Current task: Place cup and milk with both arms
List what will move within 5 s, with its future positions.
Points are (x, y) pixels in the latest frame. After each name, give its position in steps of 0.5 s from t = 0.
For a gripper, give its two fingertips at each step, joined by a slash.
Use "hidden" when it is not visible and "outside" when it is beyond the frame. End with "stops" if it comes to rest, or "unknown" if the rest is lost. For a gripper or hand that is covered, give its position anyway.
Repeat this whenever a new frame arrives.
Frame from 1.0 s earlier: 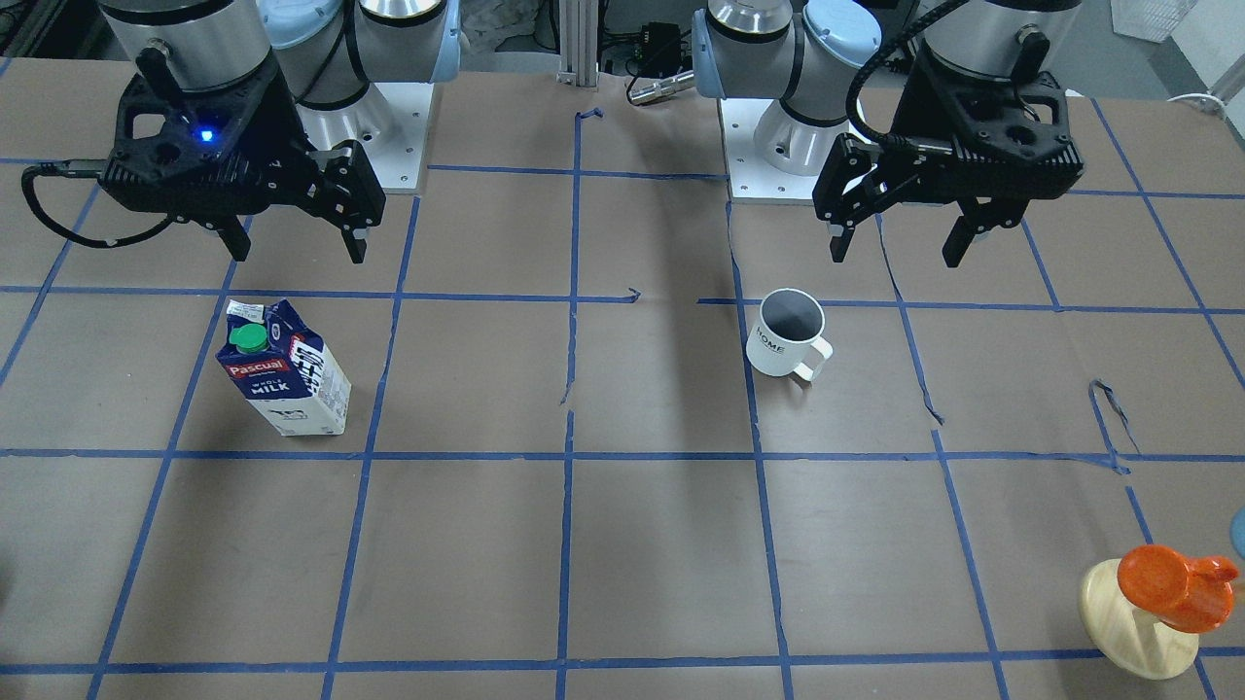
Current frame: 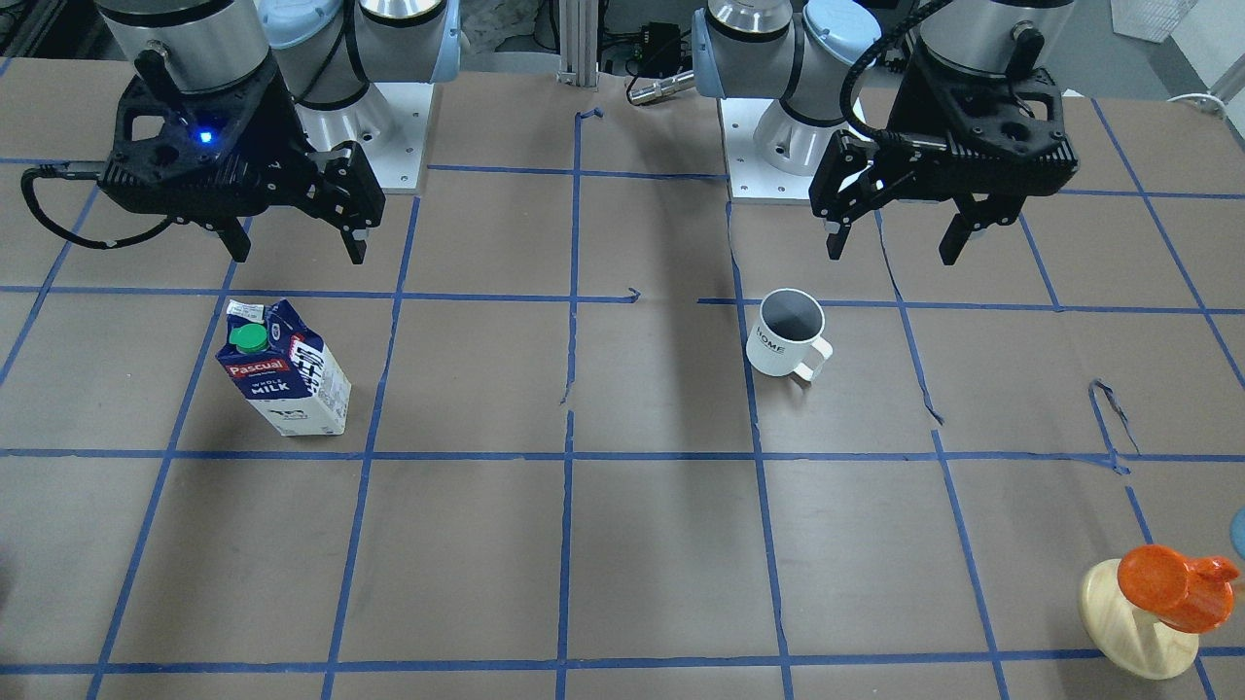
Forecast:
white mug: (788, 334) (788, 334) (788, 334) (788, 334) (788, 334) (788, 334) (783, 338) (774, 345) (764, 353) (718, 374) (645, 405)
robot's left gripper: (941, 259)/(839, 254) (938, 246)/(838, 242) (939, 246)/(840, 242) (974, 260)/(880, 261) (929, 320)/(854, 321) (866, 334)/(801, 334) (848, 337)/(789, 337) (813, 348)/(798, 348) (818, 354)/(814, 354) (735, 367)/(732, 367) (644, 414)/(640, 415)
robot's right gripper: (350, 255)/(241, 252) (350, 255)/(240, 252) (349, 256)/(240, 252) (351, 255)/(242, 252) (348, 259)/(239, 256) (288, 300)/(180, 298) (274, 351)/(178, 351) (293, 353)/(211, 358) (288, 350)/(217, 355) (270, 348)/(210, 351) (264, 345)/(220, 348)

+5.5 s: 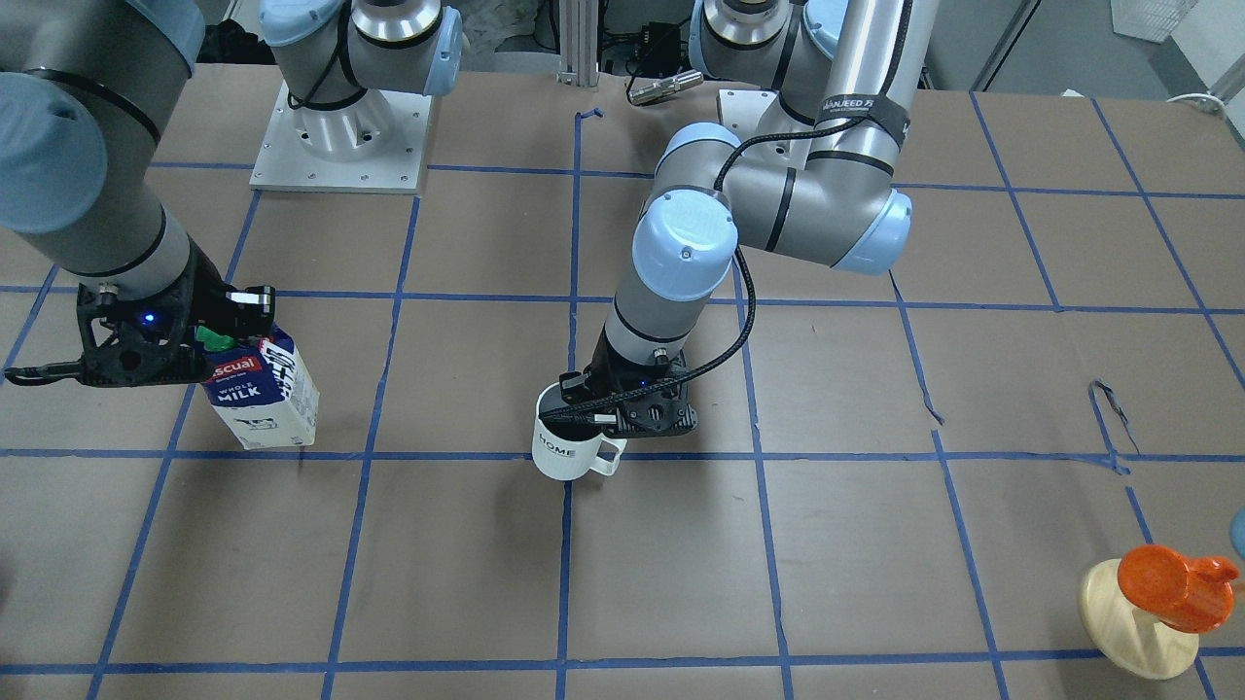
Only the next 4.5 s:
blue and white milk carton: (261, 385) (265, 394) (343, 403) (409, 414) (456, 429) (473, 434) stops
robot's left gripper: (599, 435)/(596, 435) (613, 443)/(592, 444) (726, 428)/(657, 430) (879, 350)/(788, 348) (947, 287)/(852, 287) (956, 288)/(860, 287) (947, 292)/(851, 290) (940, 293)/(845, 290) stops
robot's right gripper: (241, 345)/(200, 347) (242, 352)/(200, 352) (320, 363)/(282, 360) (436, 377)/(399, 374) (469, 391)/(433, 389) (486, 393)/(418, 389) (472, 330)/(374, 326) (443, 244)/(336, 240) (345, 245)/(232, 236) (339, 238)/(228, 229)

